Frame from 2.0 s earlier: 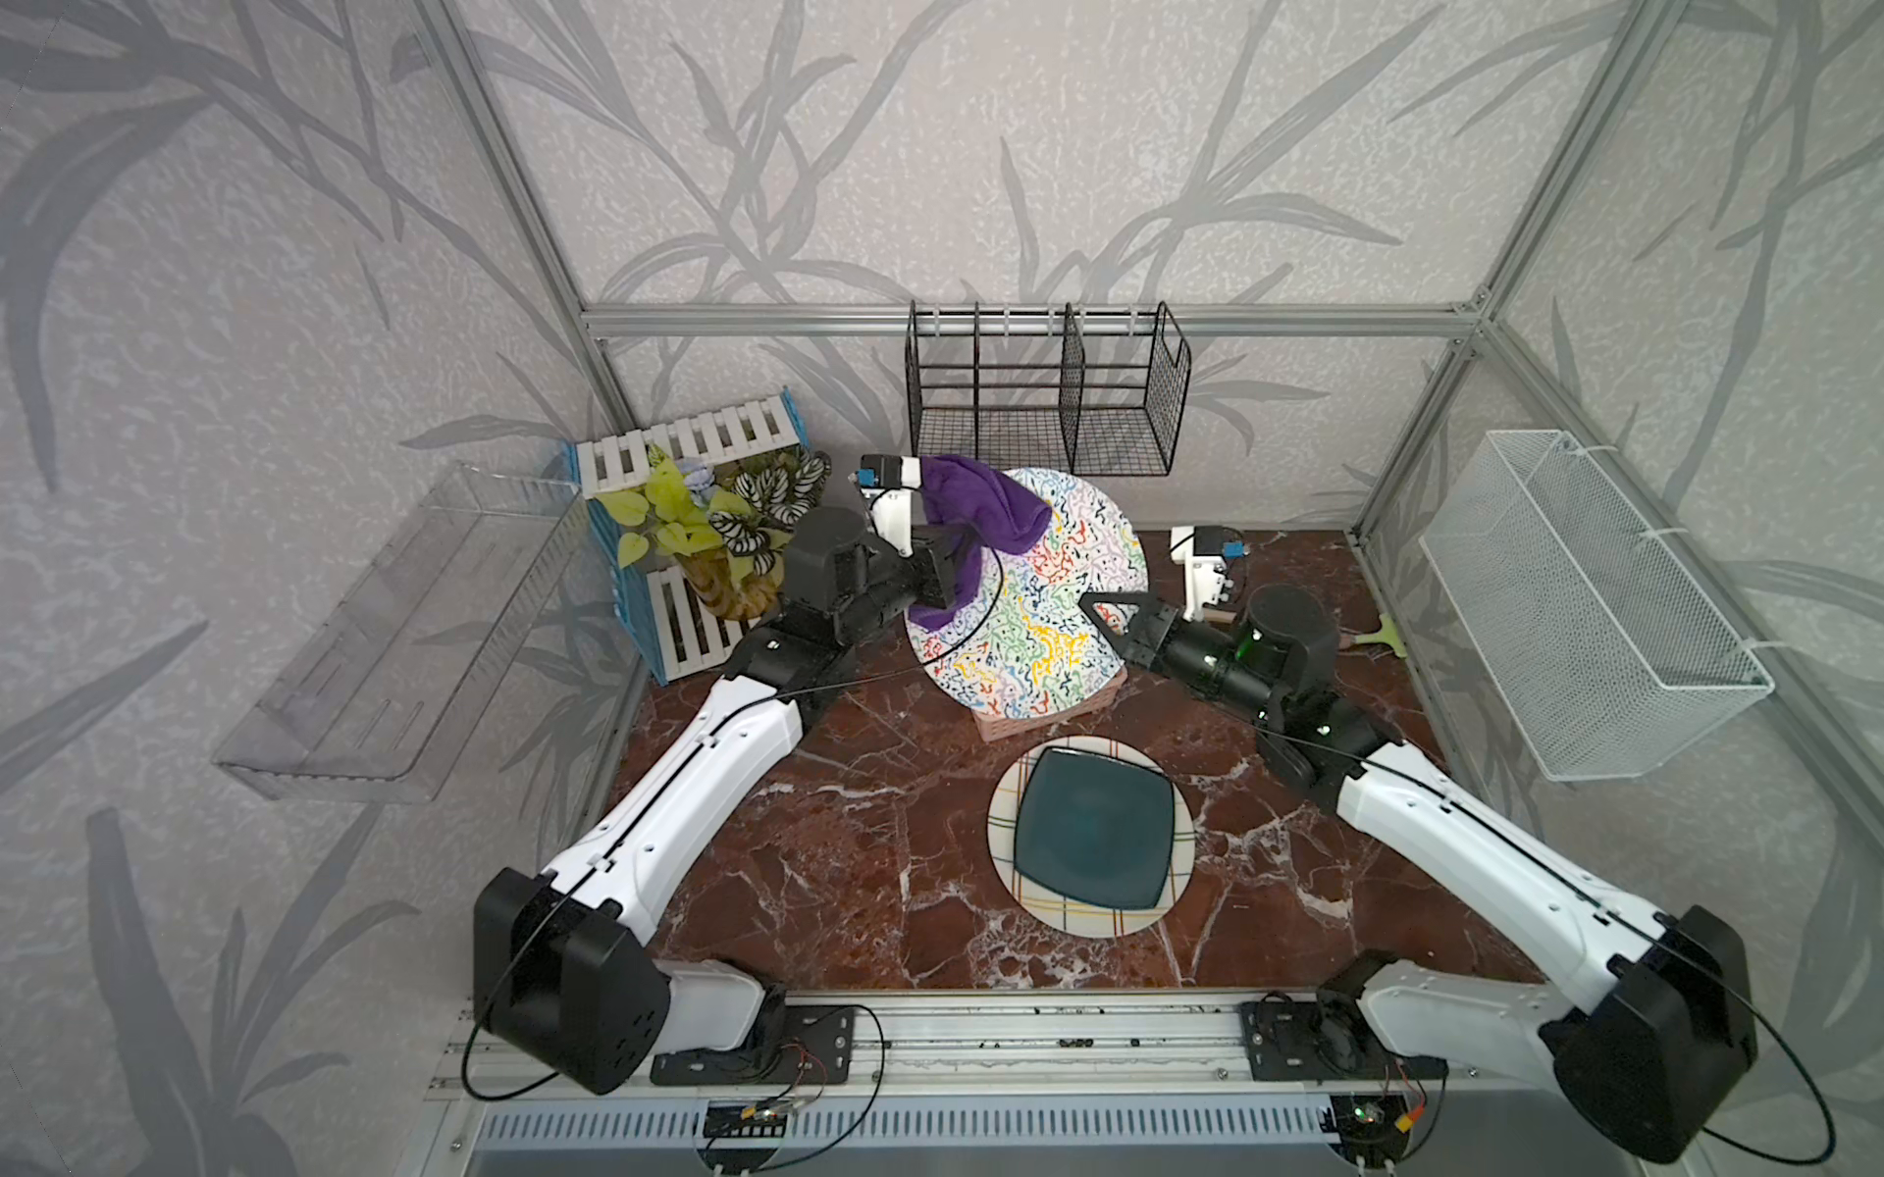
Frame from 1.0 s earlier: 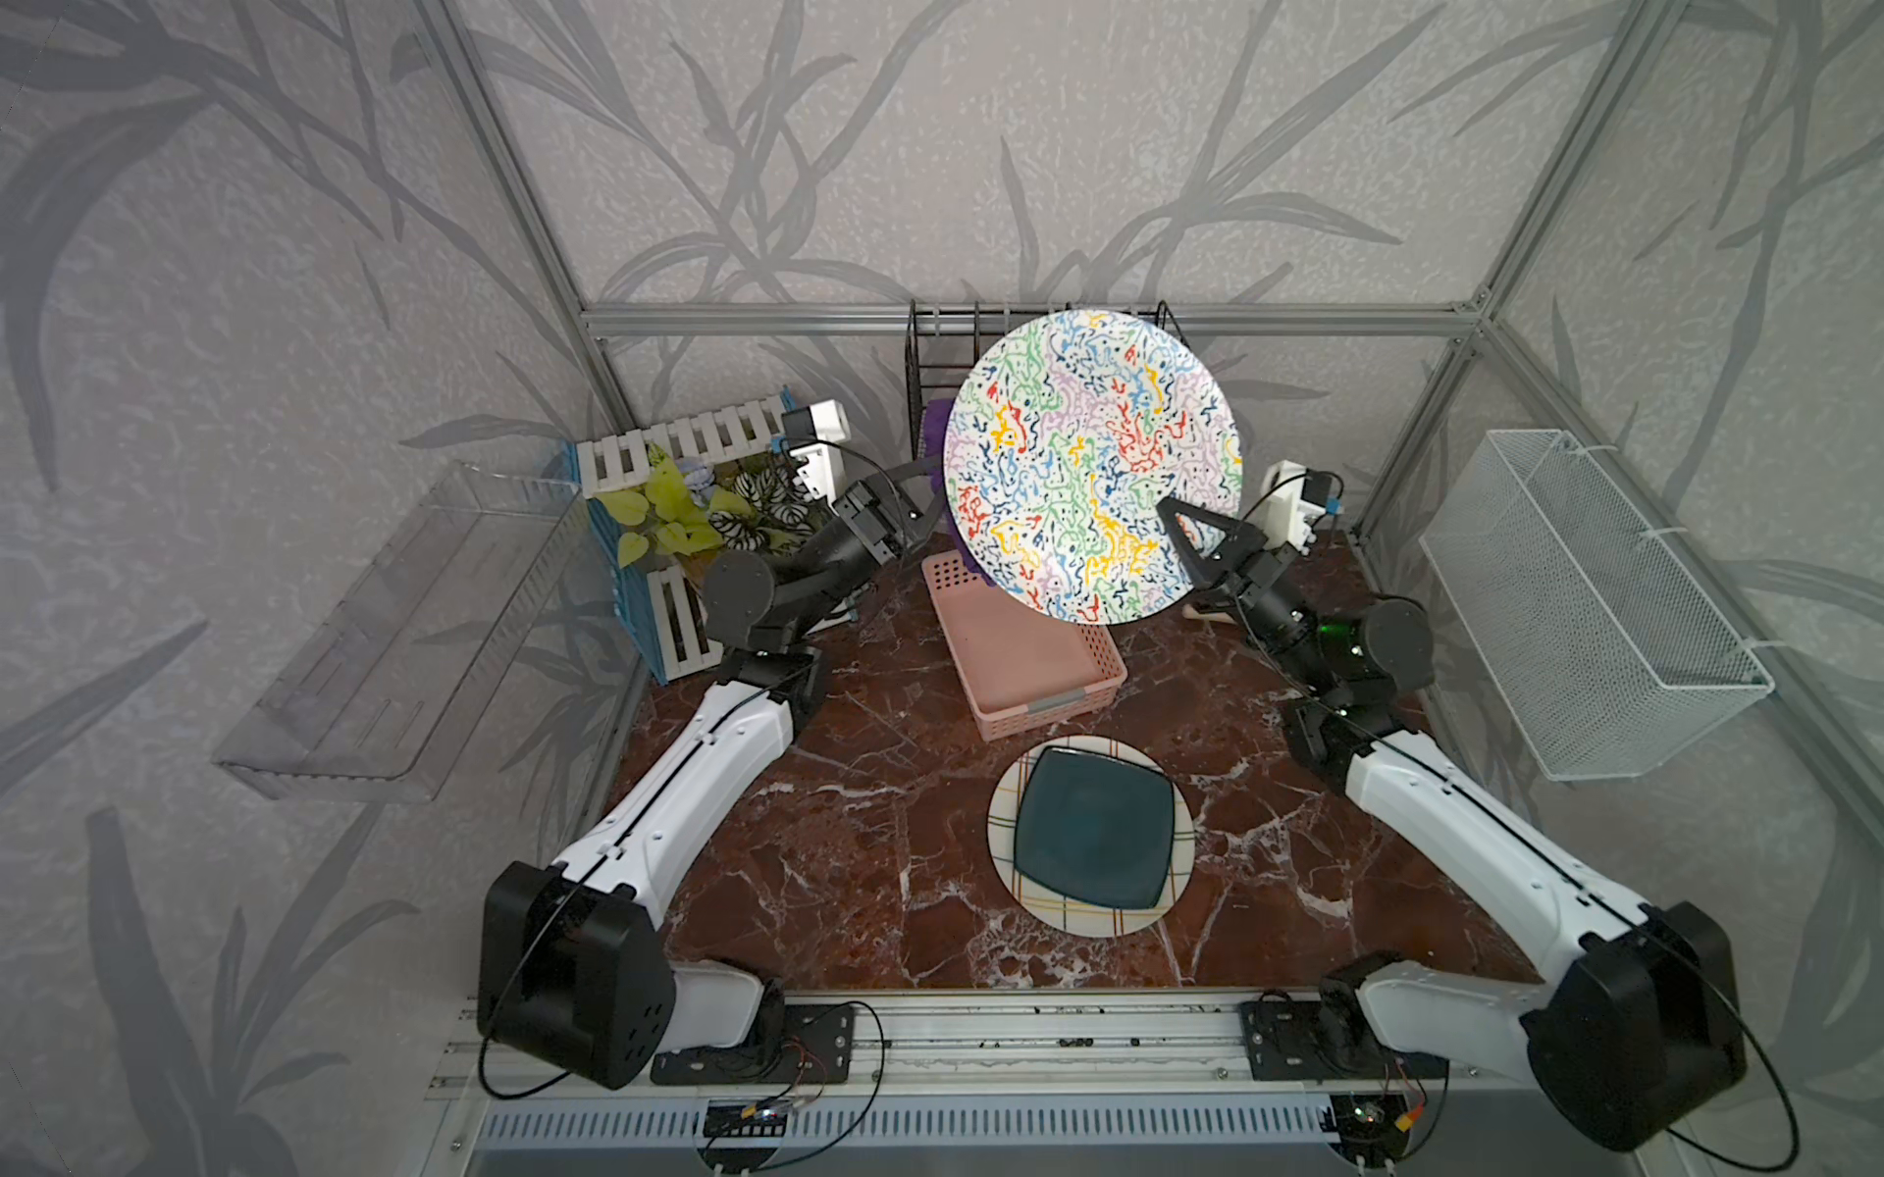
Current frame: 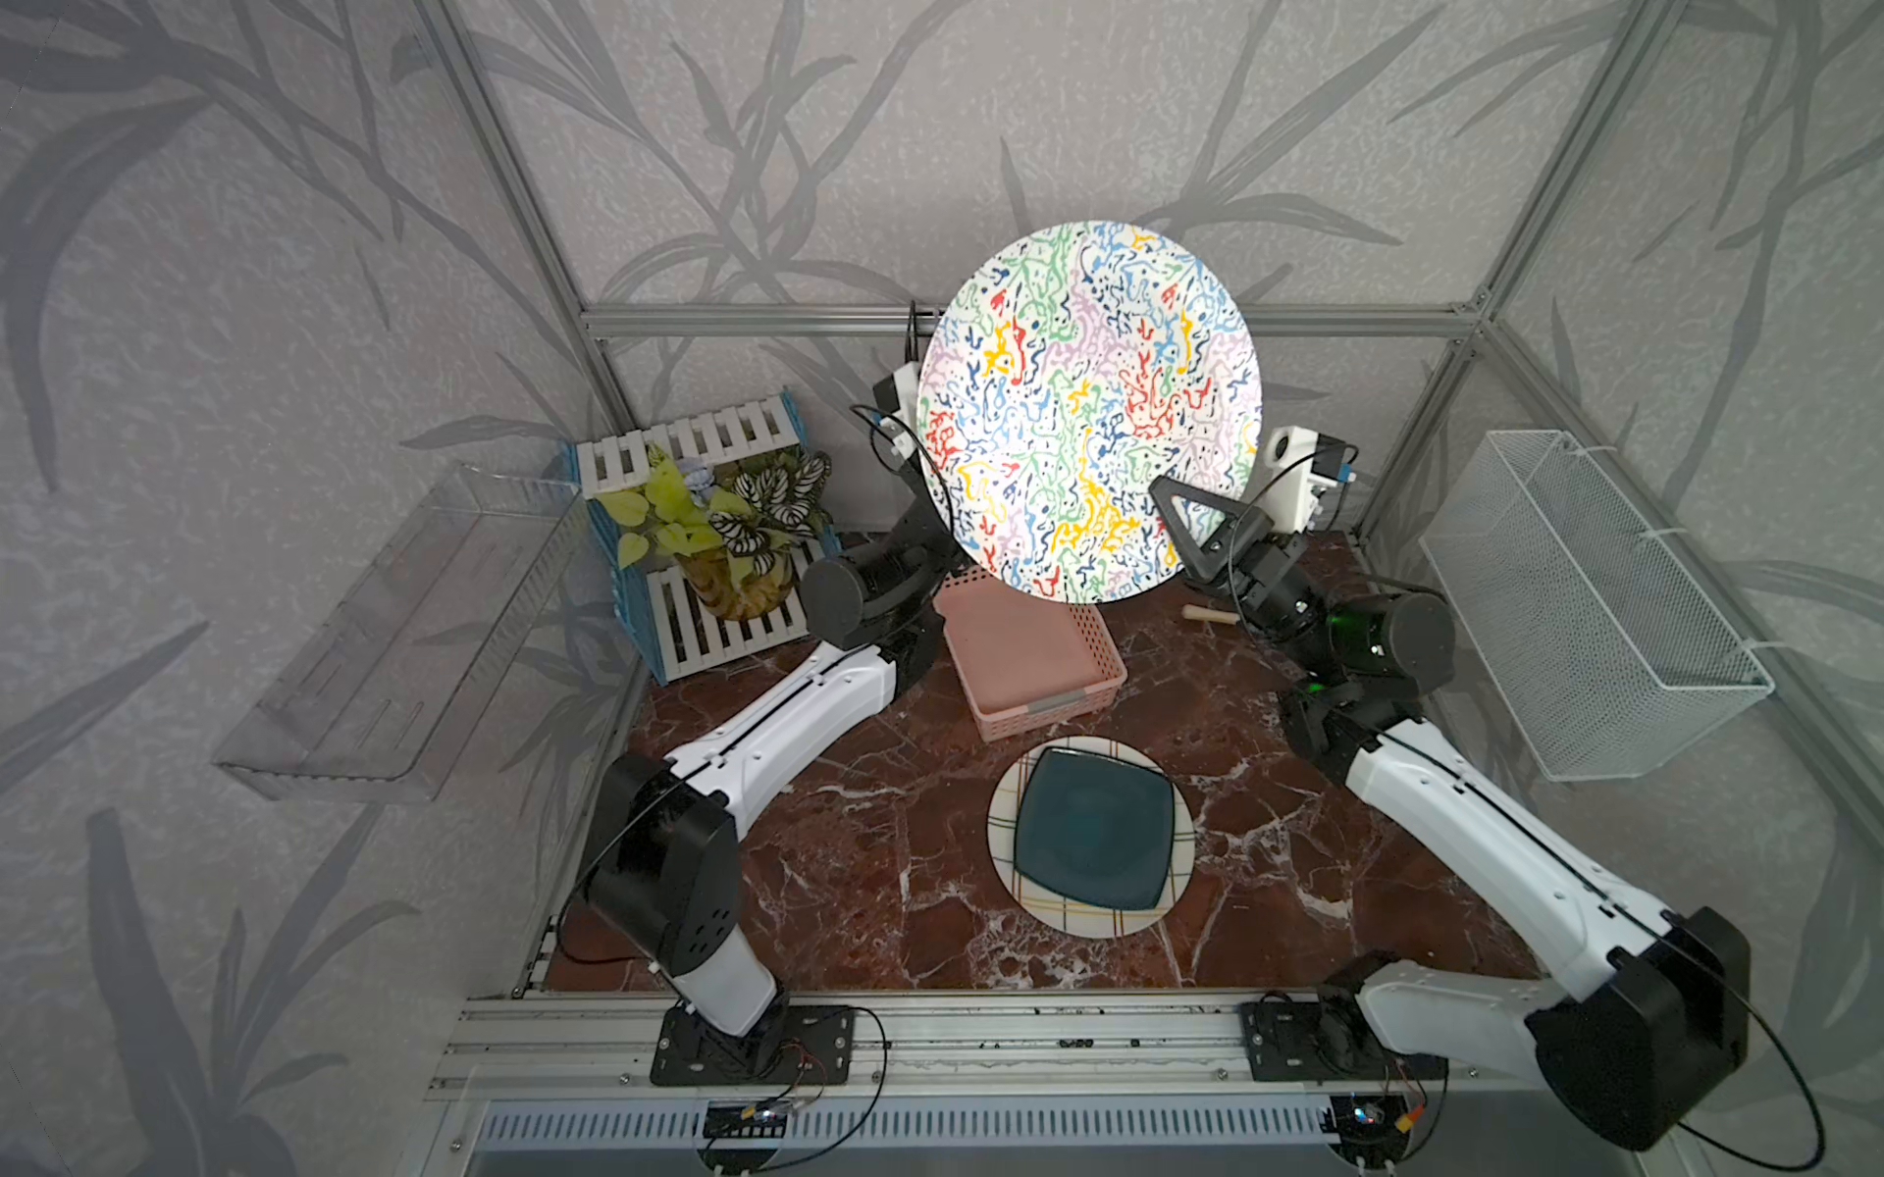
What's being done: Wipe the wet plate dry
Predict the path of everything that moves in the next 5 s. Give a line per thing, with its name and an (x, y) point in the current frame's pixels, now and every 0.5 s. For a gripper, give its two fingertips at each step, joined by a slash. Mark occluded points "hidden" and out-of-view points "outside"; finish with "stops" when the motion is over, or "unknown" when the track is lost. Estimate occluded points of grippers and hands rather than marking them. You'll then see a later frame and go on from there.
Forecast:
multicolored patterned plate: (1089, 412) (1084, 378) (1097, 447) (1081, 481) (1019, 541) (1015, 568) (1080, 499) (1126, 408) (1098, 358) (1047, 375) (1056, 410)
purple cloth: hidden (1080, 522) (1045, 517) (1053, 530) (1095, 512) (1042, 512) (930, 500) (934, 483) (971, 498) hidden (966, 503)
left gripper: (1018, 438)/(1027, 450) (1081, 494)/(1090, 505) (1061, 514)/(1070, 524) (1074, 536)/(1082, 544) (1113, 521)/(1122, 529) (1060, 515)/(1069, 524) (929, 486)/(938, 495) (924, 453)/(933, 462) (958, 440)/(967, 451) (940, 403)/(949, 414) (975, 460)/(984, 469)
right gripper: (1154, 480)/(1157, 497) (1145, 443)/(1149, 460) (1145, 492)/(1150, 508) (1128, 519)/(1134, 531) (1081, 577)/(1087, 589) (1067, 586)/(1075, 597) (1135, 535)/(1142, 549) (1185, 473)/(1188, 491) (1159, 427)/(1162, 445) (1113, 444)/(1119, 461) (1113, 457)/(1119, 472)

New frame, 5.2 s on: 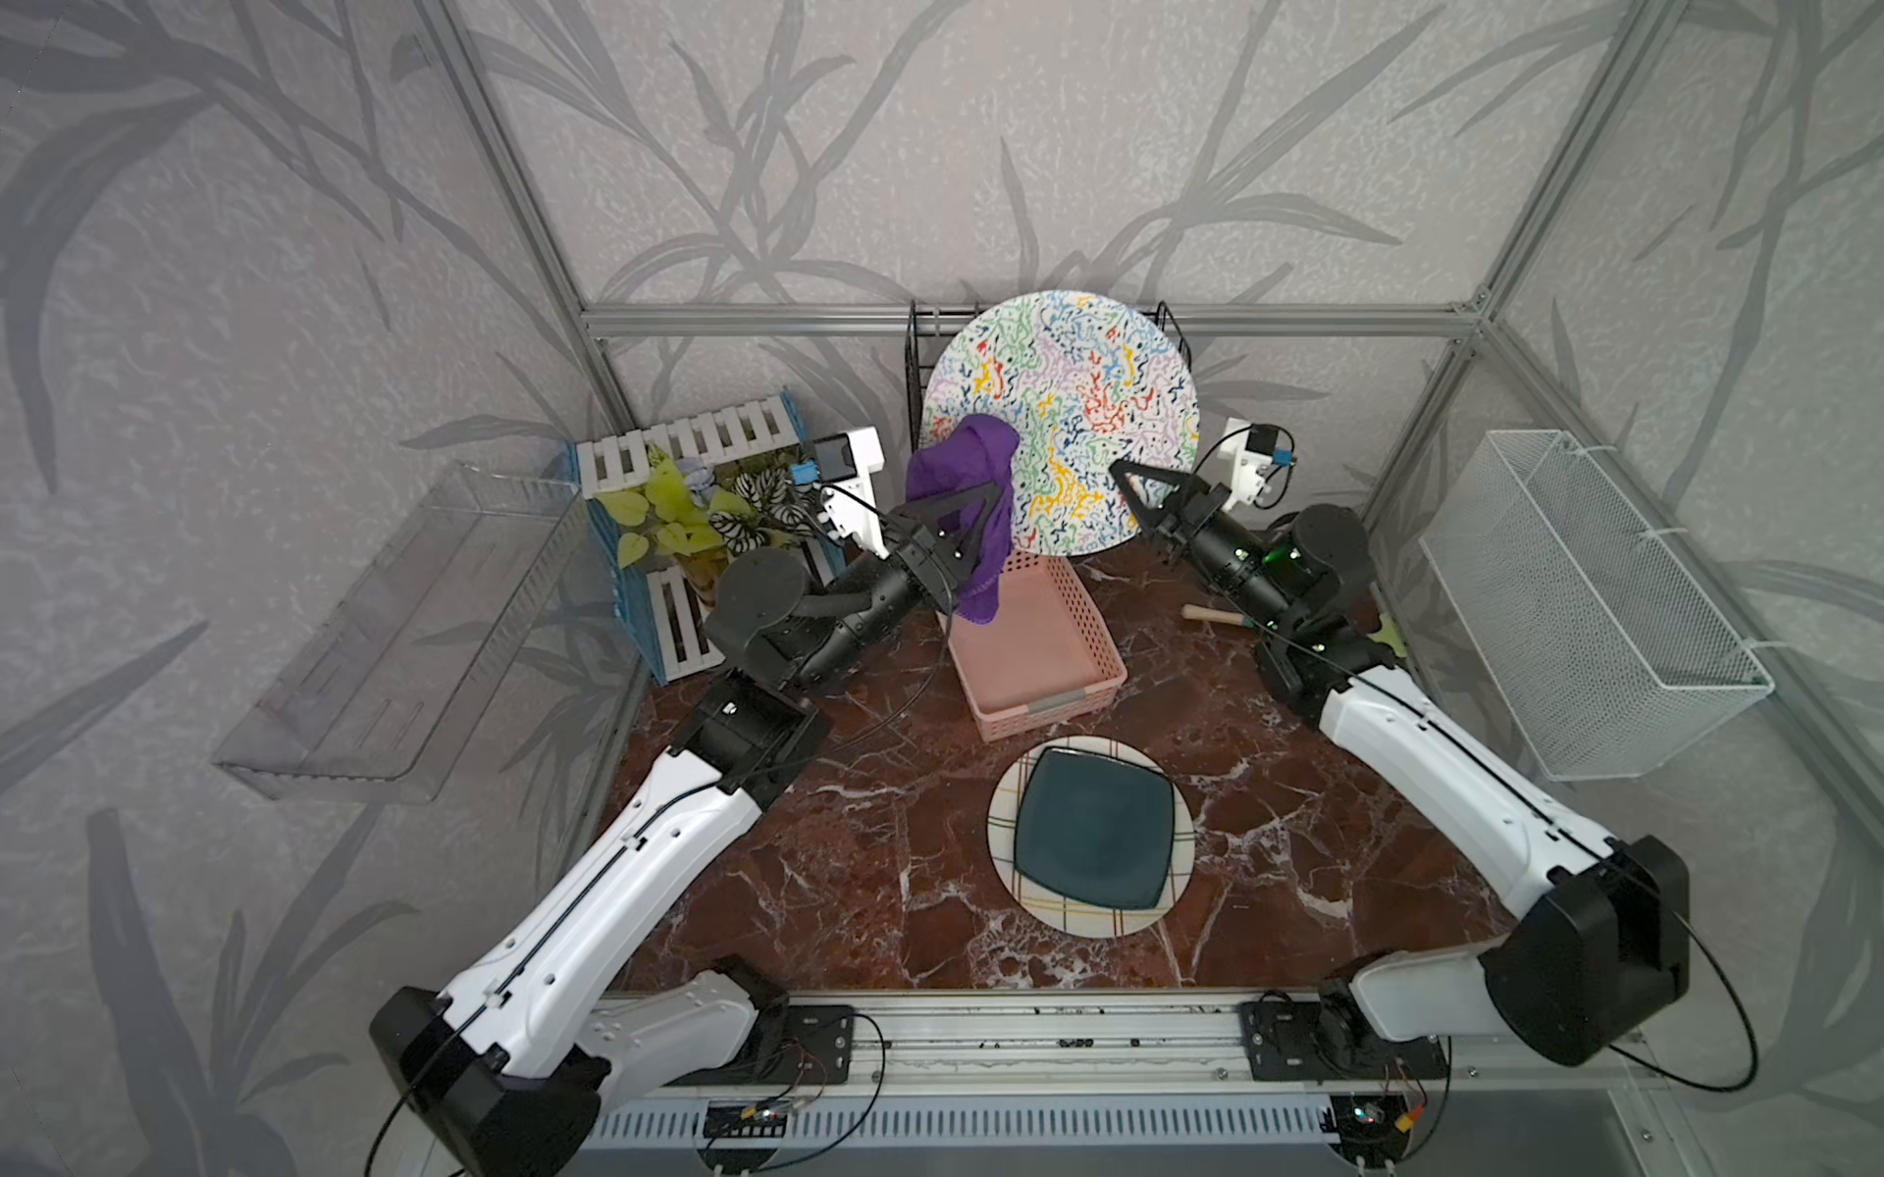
multicolored patterned plate: (1060, 424) (1002, 537) (1015, 541) (1085, 488) (1071, 415) (1027, 427) (1054, 403) (1105, 447) (1161, 528) (1130, 755) (1097, 823)
purple cloth: (966, 503) (950, 519) (969, 508) (981, 524) (1018, 533) hidden (998, 494) hidden (926, 552) (883, 607) (883, 649)
left gripper: (989, 483)/(998, 491) (964, 514)/(973, 523) (979, 509)/(987, 518) (982, 518)/(991, 527) (1007, 500)/(1016, 512) (974, 486)/(983, 497) (974, 450)/(983, 462) (949, 487)/(958, 497) (938, 537)/(947, 546) (888, 591)/(897, 600) (885, 627)/(894, 636)
right gripper: (1113, 462)/(1119, 477) (1049, 560)/(1058, 572) (1061, 565)/(1069, 577) (1130, 527)/(1136, 540) (1130, 474)/(1136, 491) (1092, 488)/(1098, 506) (1113, 465)/(1119, 483) (1156, 501)/(1161, 517) (1207, 568)/(1211, 583) (1186, 764)/(1191, 775) (1145, 817)/(1152, 826)

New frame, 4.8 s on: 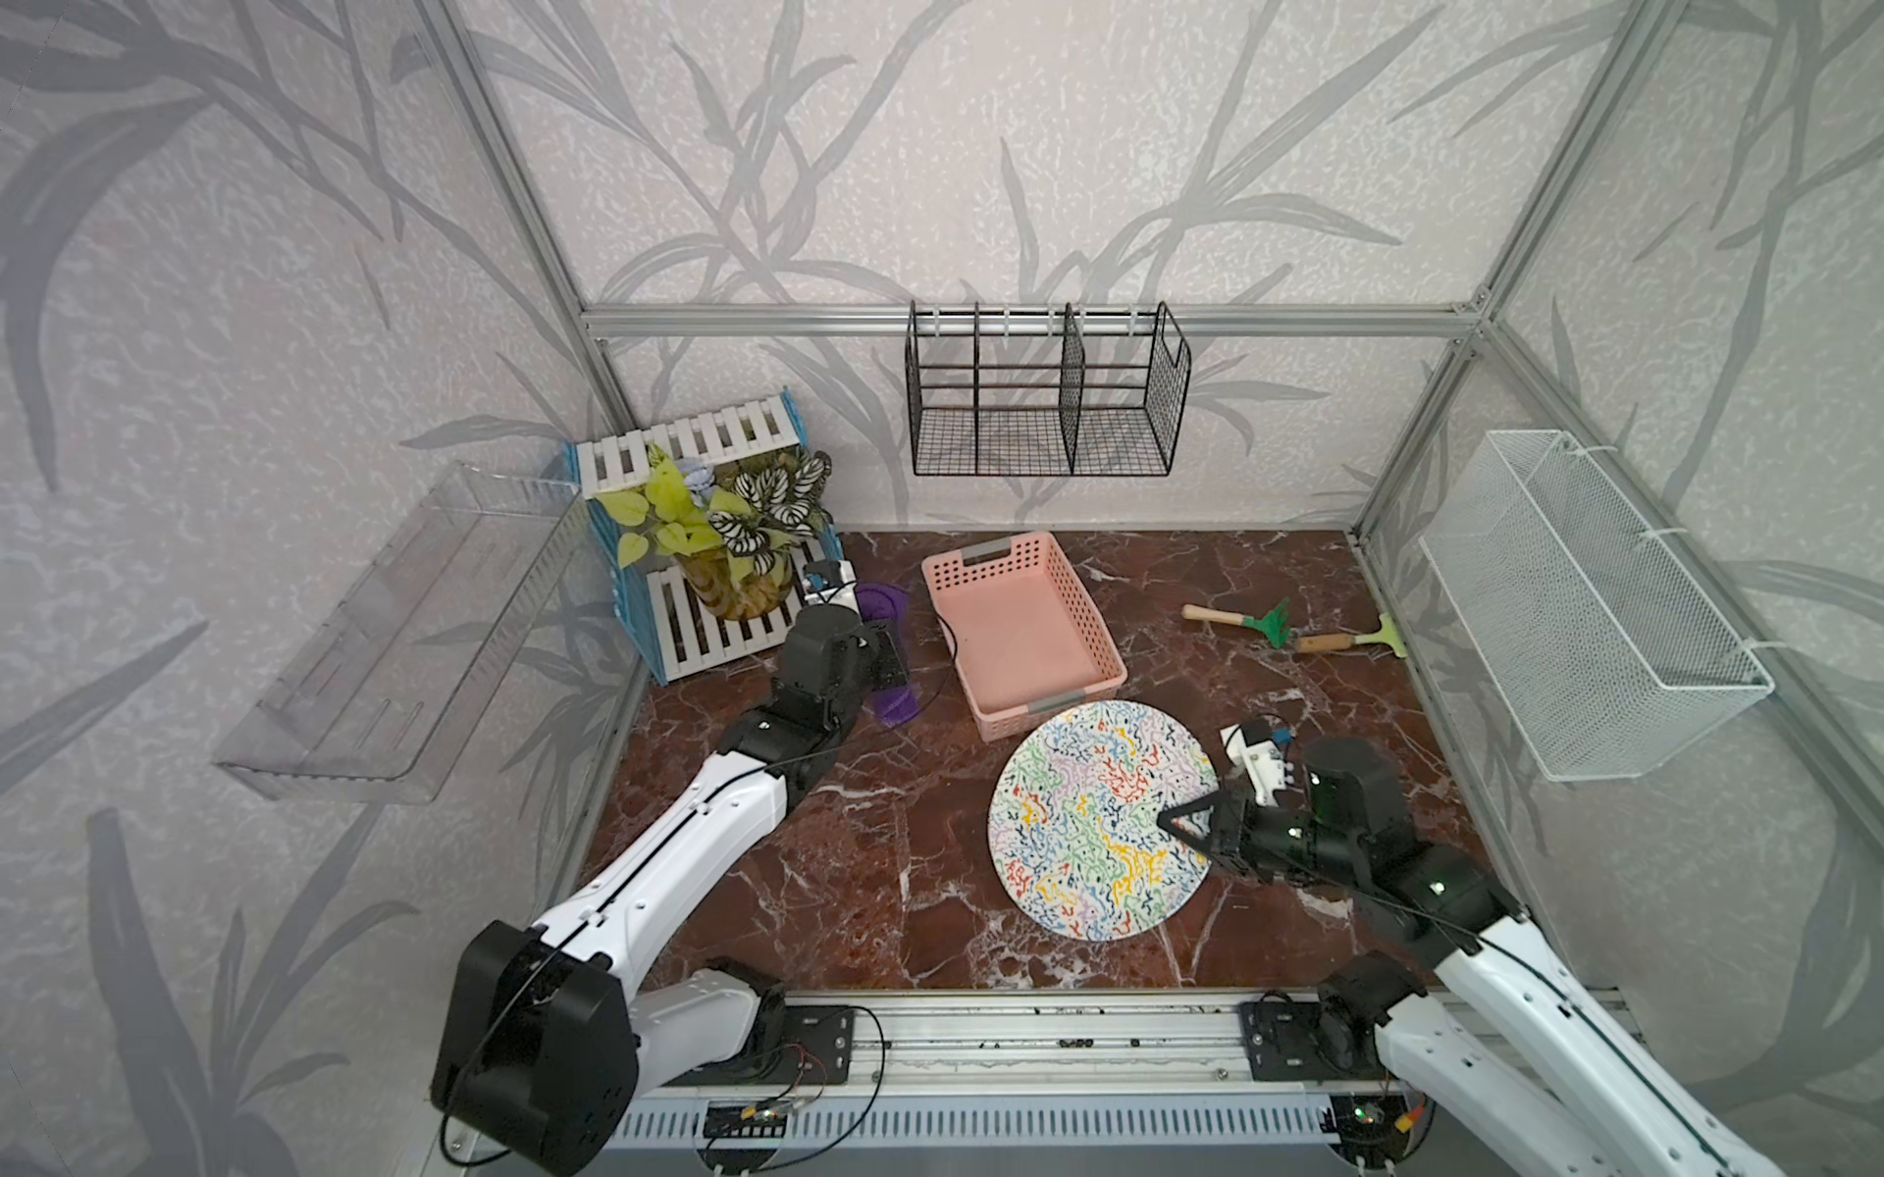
purple cloth: (883, 644) (883, 656) (883, 656) (883, 656) (889, 662) (904, 697) (910, 708) stops
left gripper: (886, 624)/(895, 633) (883, 633)/(892, 641) (883, 633)/(892, 641) (883, 633)/(892, 641) (892, 639)/(901, 647) (904, 650)/(921, 662) (887, 640)/(923, 658) (844, 645)/(892, 664) (806, 664)/(861, 679) (780, 672)/(836, 685) (768, 673)/(825, 684)
right gripper: (1157, 815)/(1163, 824) (1127, 821)/(1136, 830) (1136, 827)/(1145, 836) (1151, 842)/(1160, 850) (1163, 841)/(1181, 856) (1216, 741)/(1207, 780) (1256, 666)/(1255, 702) (1296, 672)/(1295, 701) (1280, 689)/(1277, 716) (1257, 695)/(1254, 723) (1251, 697)/(1248, 727)

